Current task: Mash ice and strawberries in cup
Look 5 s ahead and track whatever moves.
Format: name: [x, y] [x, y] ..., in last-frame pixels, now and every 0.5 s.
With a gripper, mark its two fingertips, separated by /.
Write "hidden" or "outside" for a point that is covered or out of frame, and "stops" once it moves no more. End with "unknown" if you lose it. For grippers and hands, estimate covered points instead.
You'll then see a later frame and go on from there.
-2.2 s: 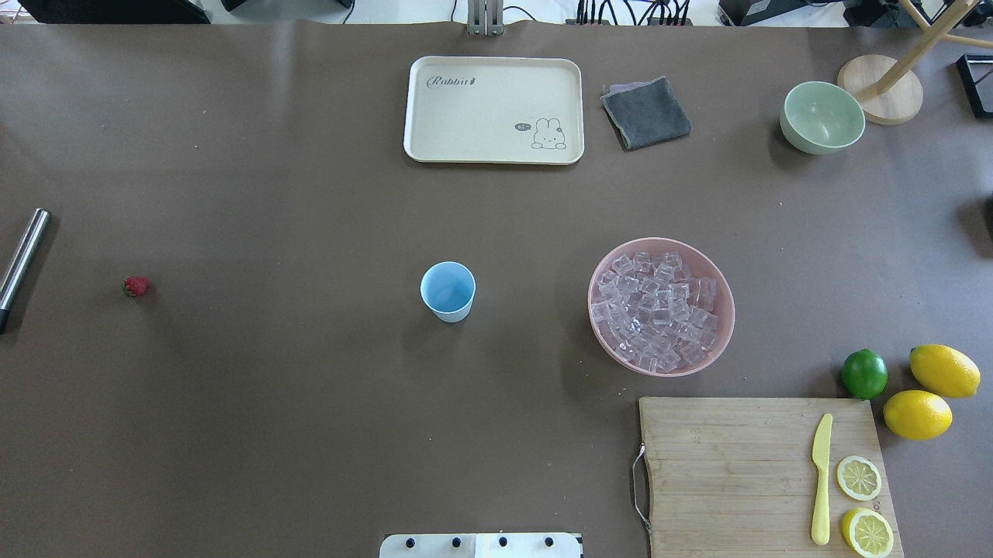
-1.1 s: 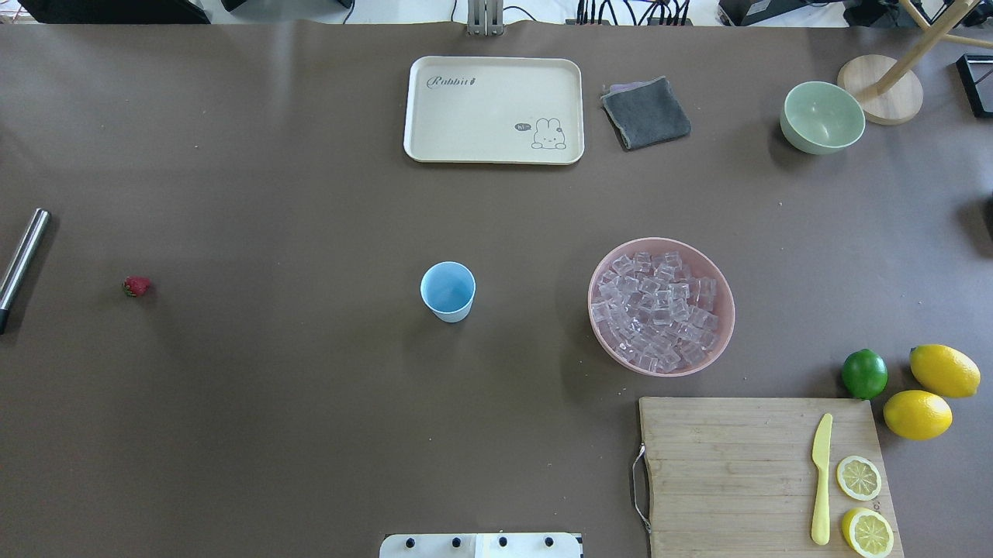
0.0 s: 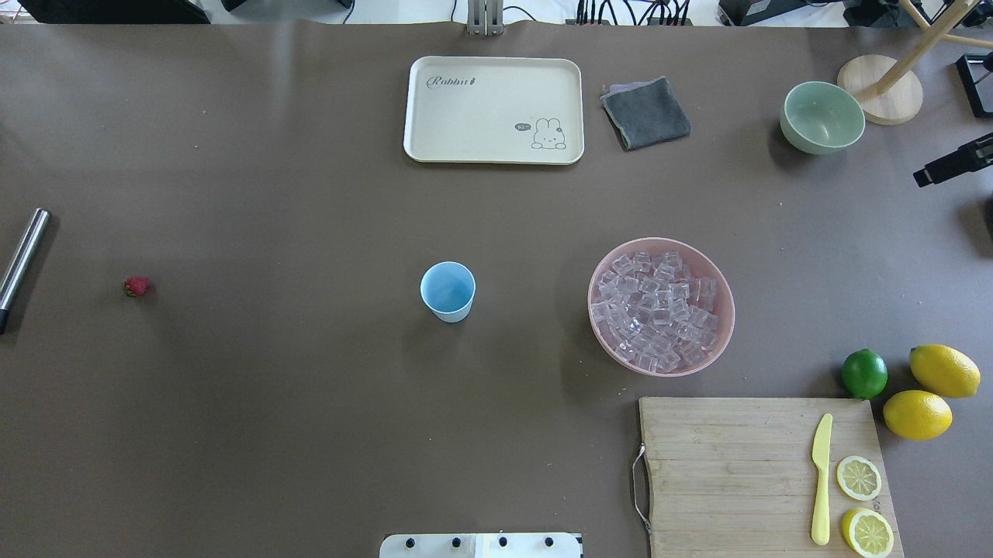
robot's right gripper: [920, 180]/[973, 159] [798, 188]/[855, 173] [673, 211]/[736, 204] [633, 262]/[696, 260] [633, 282]/[688, 279] [640, 284]/[676, 279] [633, 281]/[670, 276] [636, 281]/[669, 276] [638, 283]/[664, 278] stops

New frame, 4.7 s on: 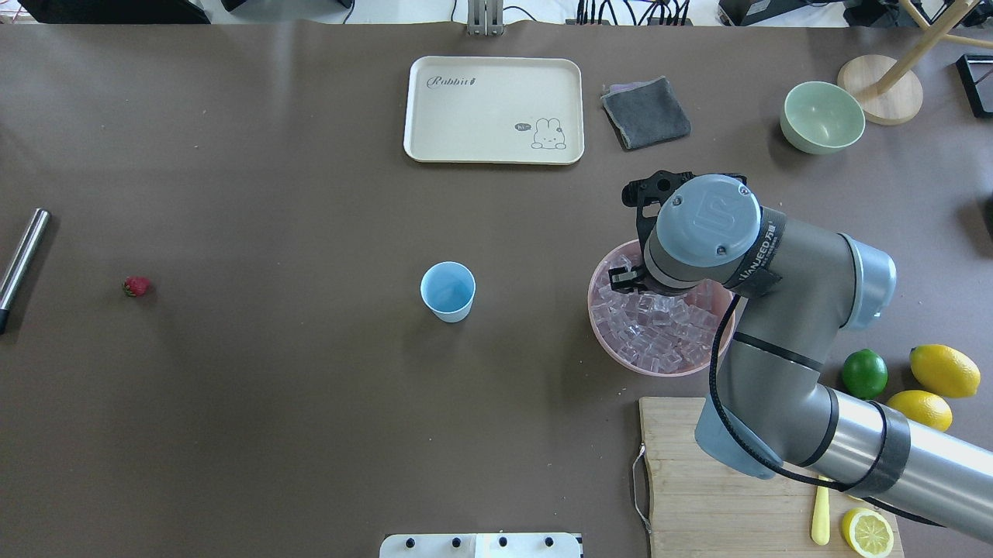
robot's right gripper: [638, 286]/[663, 282] [641, 288]/[657, 285] [637, 266]/[654, 265] [581, 247]/[599, 247] [507, 255]/[525, 256] [463, 252]/[480, 255] [442, 252]/[459, 255] [436, 258]/[456, 261] [423, 261]/[477, 267] [520, 271]/[582, 270] [617, 292]/[677, 290]

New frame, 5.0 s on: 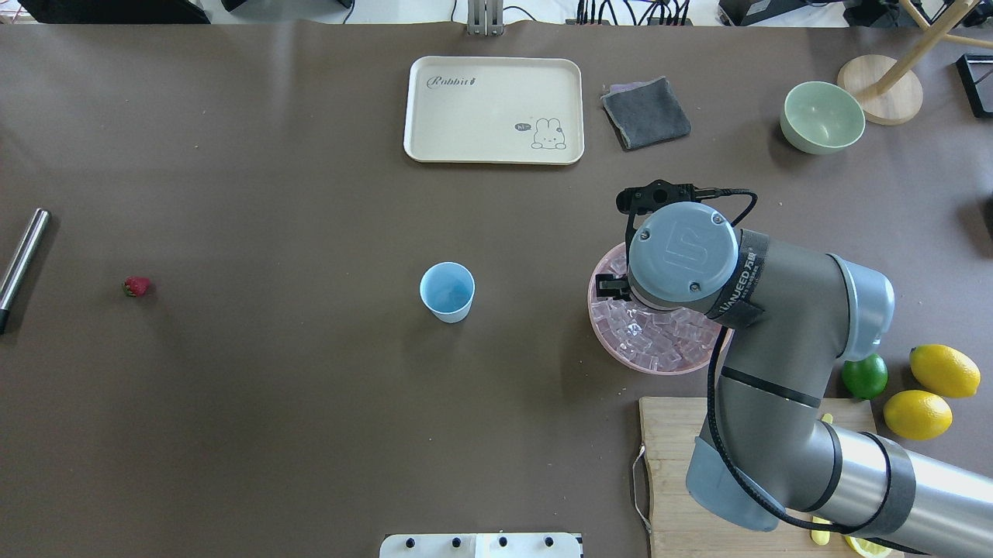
robot's right gripper: [618, 293]/[678, 290] [641, 311]/[697, 308] [626, 303]/[677, 300] [631, 302]/[670, 300] [641, 309]/[677, 306] [649, 308]/[669, 307] [651, 300]/[667, 299] [610, 267]/[627, 267] [503, 246]/[519, 249] [443, 247]/[457, 252] [439, 264]/[454, 268]

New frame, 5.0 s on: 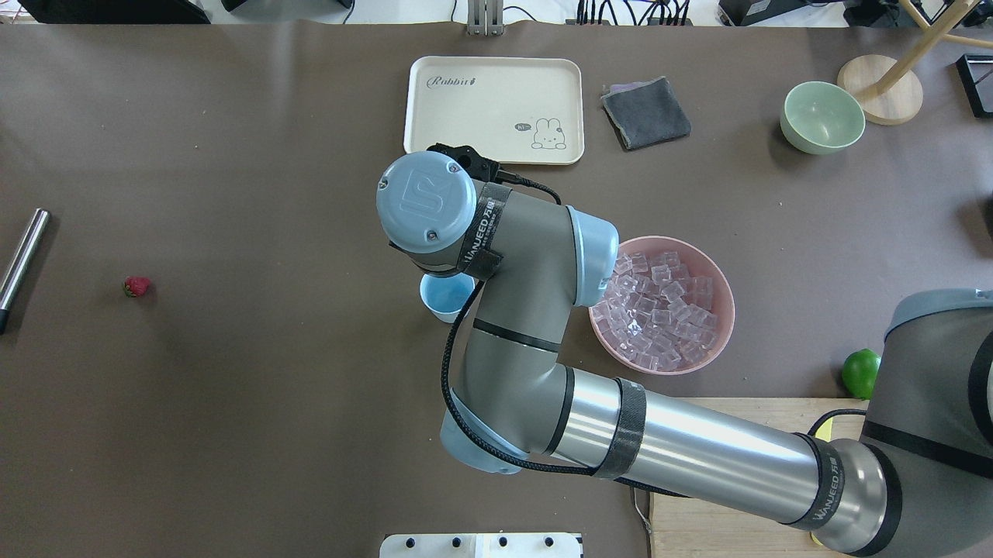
robot's right gripper: [439, 264]/[454, 269] [437, 272]/[465, 280] [458, 280]/[514, 293] [556, 299]/[615, 307] [610, 308]/[668, 317] [621, 318]/[678, 330] [638, 286]/[693, 292] [651, 267]/[700, 268] [649, 276]/[694, 273] [645, 288]/[688, 284] [654, 289]/[687, 286]

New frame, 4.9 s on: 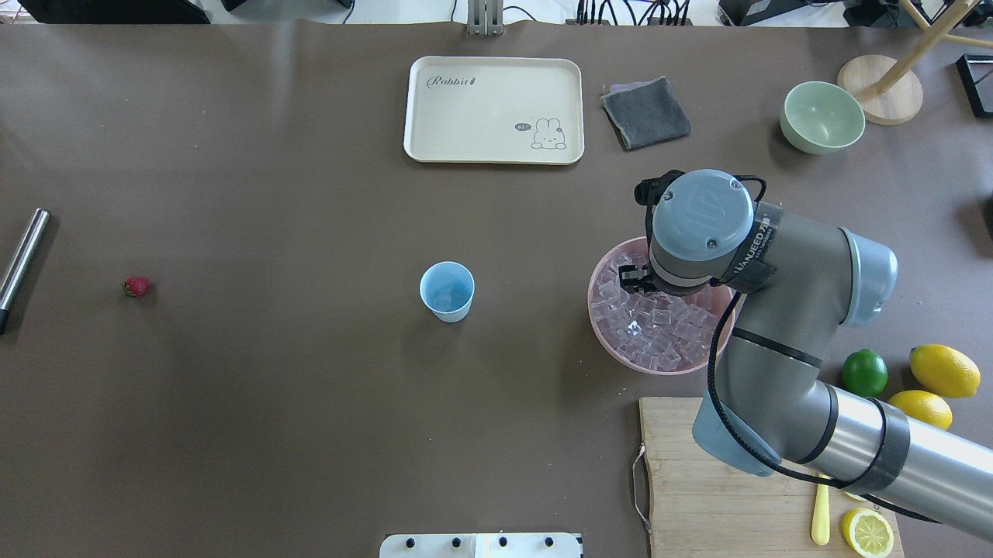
clear ice cube: [663, 301] [667, 301] [643, 289] [616, 276] [591, 263] hidden hidden hidden [452, 298] stops
robot's left gripper: outside outside outside outside outside outside outside outside outside outside outside/[15, 125]
robot's right gripper: [651, 289]/[688, 285] [658, 292]/[689, 289] [664, 294]/[684, 292] [651, 272]/[670, 272] [566, 258]/[585, 260] [456, 253]/[475, 257] [432, 269]/[450, 274] [440, 280]/[458, 285] [419, 271]/[472, 285] [528, 245]/[595, 254] [696, 191]/[764, 186]

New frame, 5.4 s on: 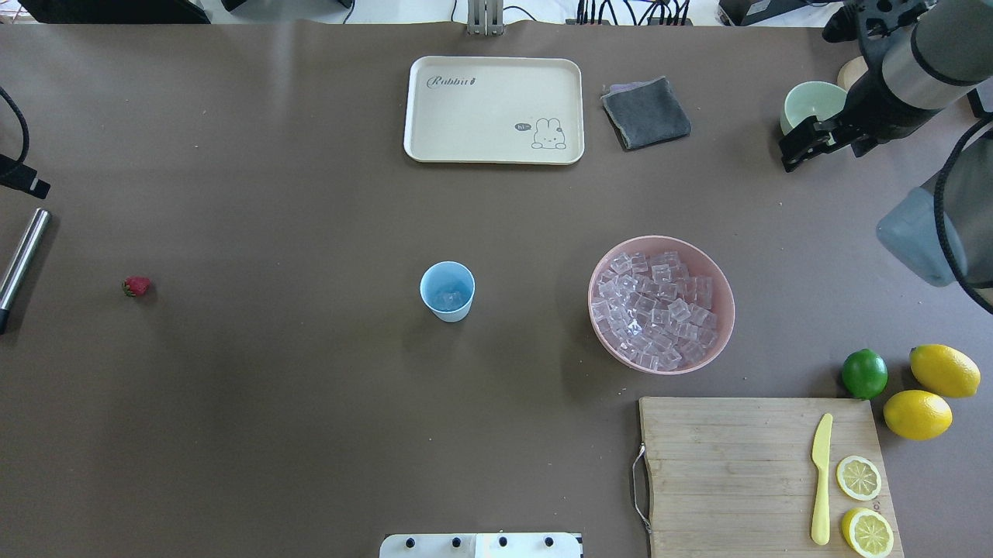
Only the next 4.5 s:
red strawberry: [137, 287] [137, 287] [137, 287] [137, 287] [137, 287] [137, 287] [137, 287] [136, 288] [137, 285] [180, 245]
robot's left gripper: outside/[43, 190] outside/[37, 241] [0, 240]/[57, 249] [35, 248]/[93, 256] [73, 260]/[128, 268] [98, 264]/[149, 270] [111, 269]/[162, 277] [128, 281]/[154, 285] [133, 281]/[151, 283] [185, 235]/[205, 237]
robot's right gripper: [784, 166]/[848, 152] [859, 127]/[917, 106] [981, 149]/outside outside outside outside stops

